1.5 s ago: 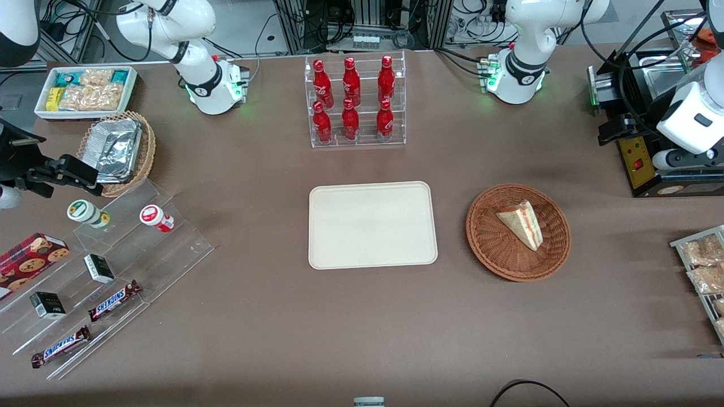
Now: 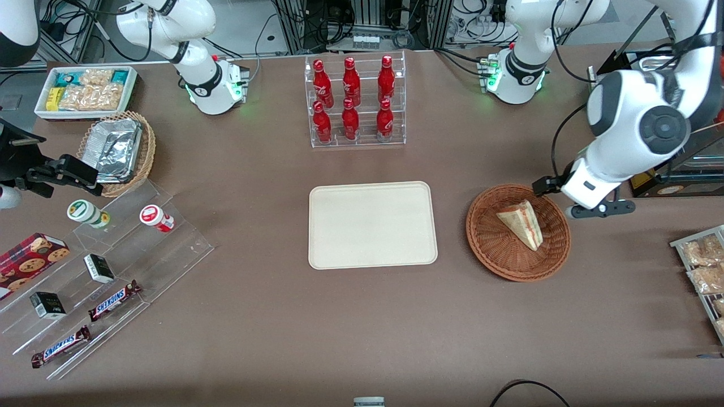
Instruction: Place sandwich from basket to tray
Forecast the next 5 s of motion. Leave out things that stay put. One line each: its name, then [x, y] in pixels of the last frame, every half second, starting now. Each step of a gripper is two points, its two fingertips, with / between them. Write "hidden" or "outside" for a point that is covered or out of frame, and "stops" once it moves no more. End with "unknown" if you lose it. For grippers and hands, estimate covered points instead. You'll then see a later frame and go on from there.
triangular sandwich: [521, 224] [521, 224] [521, 224] [521, 224] [521, 224] [525, 227] [502, 218] [453, 223] [407, 226] [381, 227] [374, 227]
gripper: [539, 194]/[574, 190] [525, 208]/[555, 196] [517, 219]/[538, 199] [512, 220]/[533, 200] [513, 219]/[525, 207] [520, 218]/[524, 214] [502, 203]/[507, 201] [450, 201]/[455, 200] [402, 210]/[406, 208] [374, 212]/[378, 211] [366, 212]/[374, 209]

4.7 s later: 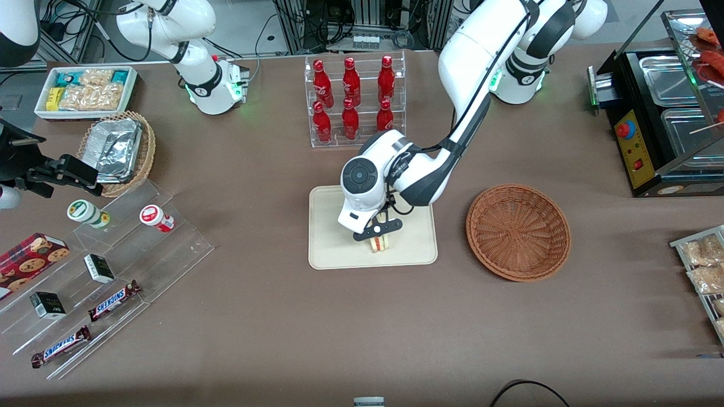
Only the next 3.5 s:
gripper: [371, 214]/[376, 212] [362, 213]/[377, 208] [356, 207]/[387, 198] [382, 203]/[416, 194] [428, 208]/[464, 200] [486, 195]/[525, 191] [535, 173]/[576, 173] [581, 156]/[624, 157]

